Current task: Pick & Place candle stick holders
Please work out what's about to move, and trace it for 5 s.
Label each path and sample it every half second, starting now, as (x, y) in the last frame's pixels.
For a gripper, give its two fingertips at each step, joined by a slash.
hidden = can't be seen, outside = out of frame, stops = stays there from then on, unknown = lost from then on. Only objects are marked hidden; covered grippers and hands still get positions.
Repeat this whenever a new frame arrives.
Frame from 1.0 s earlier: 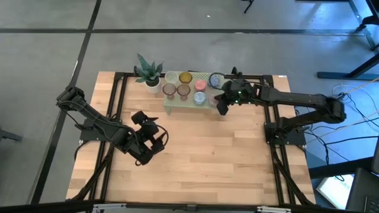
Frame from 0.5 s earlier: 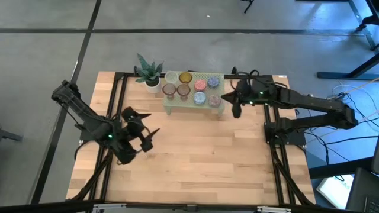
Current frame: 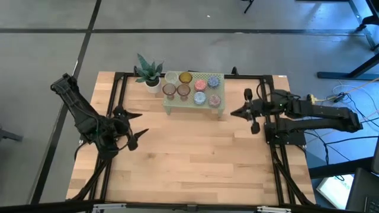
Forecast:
robot's left gripper: (143, 114)/(149, 128) (152, 124)/(150, 140) (145, 115)/(142, 131) (138, 110)/(136, 126) (145, 120)/(142, 135) (146, 122)/(143, 137) (147, 117)/(146, 132) stops
robot's right gripper: (230, 113)/(230, 112) (237, 121)/(237, 120) (235, 118)/(235, 118) (234, 113)/(234, 112) (236, 111)/(236, 111) (236, 111)/(236, 111) (234, 110)/(234, 109) (234, 113)/(234, 113) (236, 109)/(236, 109) (235, 121)/(235, 121) (236, 129)/(236, 129)

